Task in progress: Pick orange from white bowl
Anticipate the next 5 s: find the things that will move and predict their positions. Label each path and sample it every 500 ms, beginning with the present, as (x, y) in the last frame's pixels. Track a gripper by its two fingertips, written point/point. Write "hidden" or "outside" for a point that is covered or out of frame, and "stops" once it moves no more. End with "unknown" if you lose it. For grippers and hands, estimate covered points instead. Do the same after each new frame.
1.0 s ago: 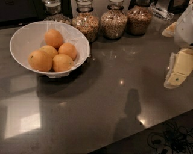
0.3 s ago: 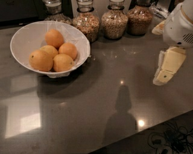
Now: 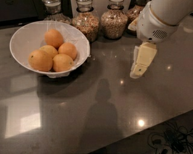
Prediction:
robot gripper with yellow fingers: (129, 28)/(133, 77) (98, 20)/(106, 67) (79, 17)/(89, 64) (67, 18)/(78, 64) (54, 18)/(66, 64) (45, 26)/(59, 64) (39, 38)/(50, 60) (35, 37)/(52, 63) (30, 38)/(51, 65) (28, 42)/(49, 67) (28, 46)/(49, 69)

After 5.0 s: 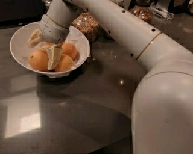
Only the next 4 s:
large orange: (40, 61) (40, 61) (40, 61) (39, 60) (39, 60) (40, 53) (48, 44) (64, 40) (84, 38)
robot gripper with yellow fingers: (28, 46)/(49, 69) (27, 49)/(48, 71) (27, 51)/(47, 71) (27, 53)/(45, 71) (28, 54)/(45, 71) (28, 45)/(46, 67) (35, 34)/(53, 59) (53, 27)/(66, 57) (73, 24)/(83, 57)

